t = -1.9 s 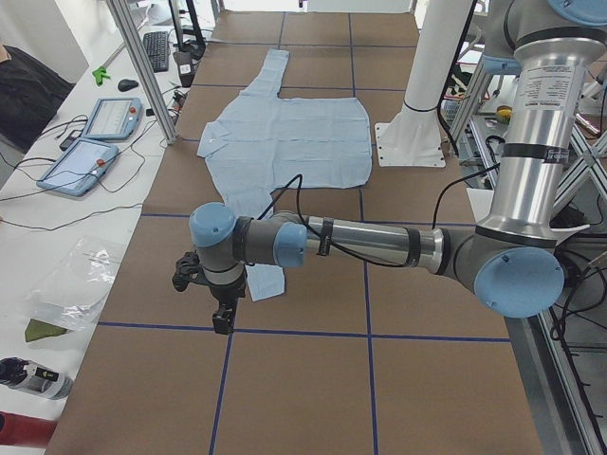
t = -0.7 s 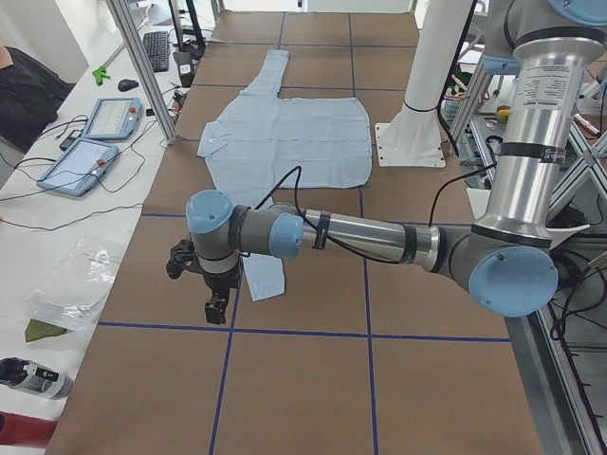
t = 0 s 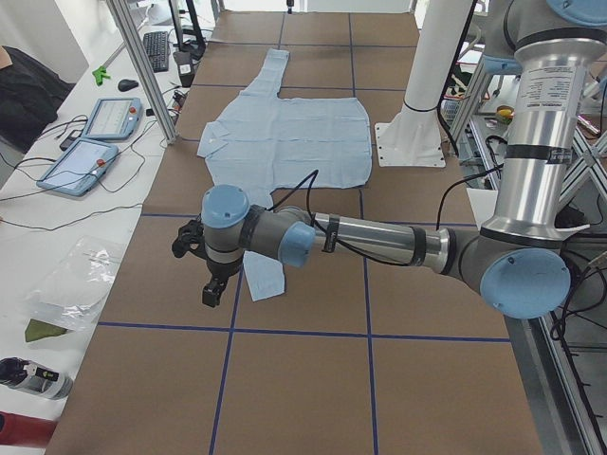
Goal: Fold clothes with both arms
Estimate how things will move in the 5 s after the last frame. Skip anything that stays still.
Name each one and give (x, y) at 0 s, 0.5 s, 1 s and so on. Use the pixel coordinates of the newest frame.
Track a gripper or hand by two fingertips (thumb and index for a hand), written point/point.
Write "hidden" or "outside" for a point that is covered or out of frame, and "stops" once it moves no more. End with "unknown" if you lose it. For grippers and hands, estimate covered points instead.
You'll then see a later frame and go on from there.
hand on the left: outside outside outside outside outside (66, 83)/(69, 86) (73, 81)/(79, 86) (83, 78)/(93, 85) stops
hand on the right: outside outside outside outside outside (49, 66)/(43, 65) (37, 59)/(32, 55) (19, 47)/(15, 38) stops
robot's right gripper: (290, 15)/(293, 8) (285, 33)/(286, 27) (282, 45)/(283, 38) (282, 50)/(283, 43) (282, 54)/(282, 47) stops

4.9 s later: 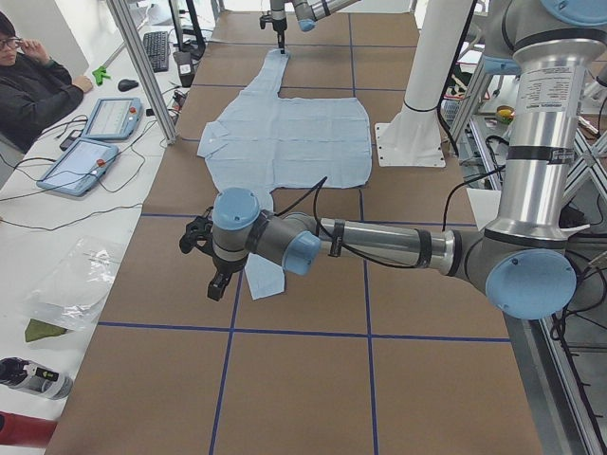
hand on the left: (83, 78)/(93, 85) (83, 78)/(93, 85) (83, 78)/(93, 85) (83, 78)/(93, 85) (83, 78)/(93, 85) (83, 78)/(93, 85) (83, 78)/(93, 85) (63, 61)/(75, 67) (39, 51)/(52, 55) (27, 46)/(39, 47) (31, 43)/(40, 42)
hand on the right: (20, 47)/(16, 40) (20, 49)/(17, 42) (21, 51)/(18, 43) (24, 51)/(21, 43) (32, 47)/(27, 40) (39, 45)/(36, 36) (45, 42)/(46, 32) (44, 43)/(48, 32) (43, 45)/(44, 36) stops
robot's right gripper: (284, 54)/(284, 52) (282, 53)/(283, 51) (282, 53)/(283, 51) (281, 51)/(281, 51) (272, 47)/(272, 47) (253, 46)/(253, 46) (248, 65)/(248, 65) (245, 87)/(245, 87) (248, 111)/(248, 110) (249, 131)/(249, 130) (254, 142)/(253, 134)

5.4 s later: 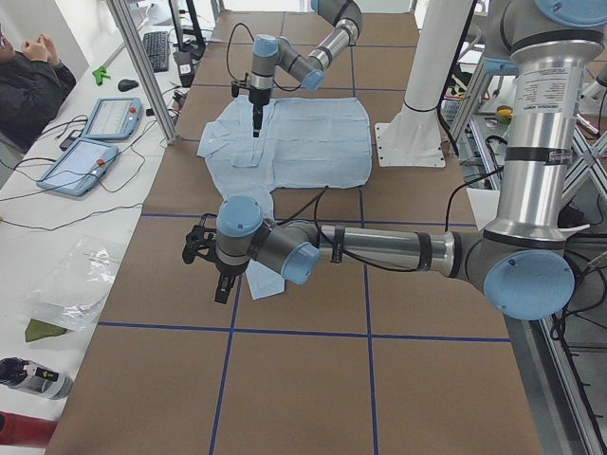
hand on the left: (34, 41)/(42, 38) (34, 41)/(41, 38) (34, 41)/(41, 37) (34, 42)/(41, 37) (34, 42)/(41, 38) (34, 43)/(41, 39) (32, 45)/(40, 44) stops
robot's left gripper: (224, 296)/(234, 265) (249, 287)/(250, 258) (267, 287)/(264, 262) (272, 290)/(268, 270) (273, 294)/(269, 277) (277, 296)/(273, 280) (279, 296)/(276, 281) (279, 294)/(277, 283) (278, 290)/(277, 285) (278, 289)/(277, 286) (277, 277)/(277, 277)
robot's right gripper: (256, 136)/(256, 126) (261, 112)/(262, 101) (271, 90)/(271, 79) stops

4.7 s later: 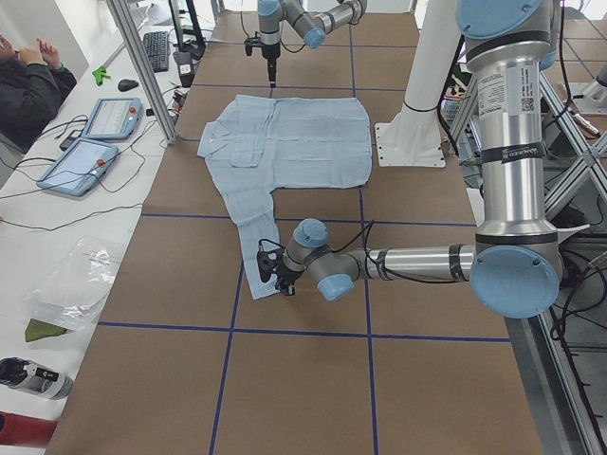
light blue shirt: (279, 159) (279, 158) (280, 155) (282, 151) (283, 148) (284, 146) stops
robot's left gripper: (278, 287)/(278, 286) (277, 264)/(277, 263) (264, 217)/(264, 217) (246, 160)/(246, 160) (248, 109)/(248, 108) (254, 84)/(254, 84) (263, 90)/(263, 90) (276, 99)/(276, 98) (298, 103)/(293, 96) (303, 109)/(294, 92) (307, 112)/(300, 94)
robot's right gripper: (274, 88)/(274, 76) (274, 87)/(274, 75) (275, 79)/(275, 68) (278, 69)/(277, 58) (281, 60)/(280, 49) (283, 59)/(281, 48) (283, 59)/(282, 48) (283, 60)/(282, 49) (283, 60)/(282, 49) (284, 60)/(283, 50) (289, 71)/(289, 63)

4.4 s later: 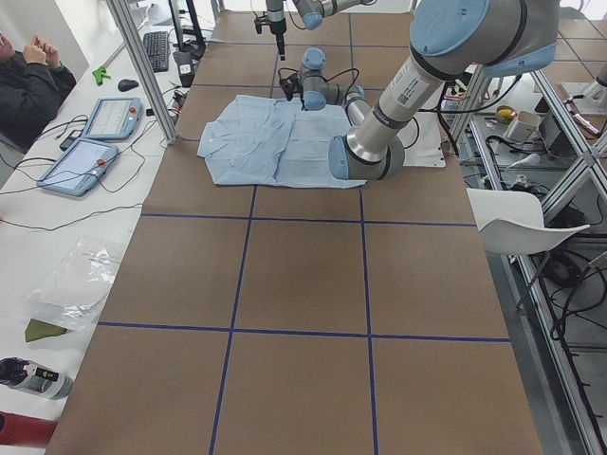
hand on the left: (33, 39)/(41, 42) (33, 39)/(40, 42) (32, 40)/(40, 43) (32, 40)/(40, 44) (34, 37)/(42, 44) (36, 35)/(45, 44) (38, 35)/(48, 44) (41, 36)/(53, 44) (44, 38)/(58, 44) (41, 38)/(54, 43) (36, 38)/(46, 41)
hand on the right: (45, 48)/(42, 42) (44, 48)/(40, 41) (44, 48)/(39, 41) (44, 48)/(38, 41) (46, 49)/(43, 42) (48, 50)/(47, 43) (50, 50)/(52, 44) (51, 49)/(59, 44) (53, 49)/(66, 44) outside outside
robot's left gripper: (303, 109)/(294, 91) (306, 111)/(298, 93) (311, 120)/(306, 101) (313, 126)/(308, 107) (314, 129)/(308, 109) stops
robot's right gripper: (284, 60)/(282, 50) (288, 69)/(287, 61) (308, 79)/(308, 72) (332, 94)/(332, 85) (345, 102)/(345, 93) (349, 103)/(348, 94) (350, 104)/(350, 96) (351, 103)/(351, 98) stops

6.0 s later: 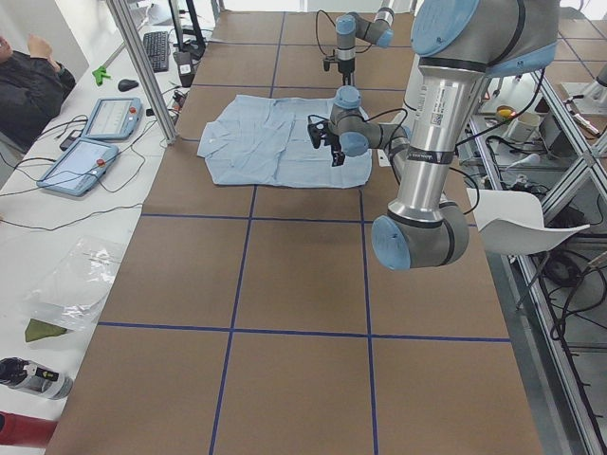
robot's left gripper: (333, 165)/(326, 146) (350, 183)/(343, 164) (356, 188)/(349, 172) (358, 187)/(352, 175) (358, 187)/(353, 177) (358, 189)/(353, 179) (358, 187)/(355, 181) (357, 184)/(356, 183) (356, 180)/(356, 180) (348, 176)/(348, 176) (335, 175)/(335, 175)
robot's right gripper: (347, 98)/(347, 98) (347, 98)/(347, 97) (347, 96)/(347, 96) (346, 96)/(346, 96) (346, 96)/(346, 96) (346, 96)/(346, 95) (345, 95)/(346, 95) (345, 95)/(345, 95) (343, 93)/(343, 93) (338, 88)/(338, 87) (334, 86)/(335, 86)

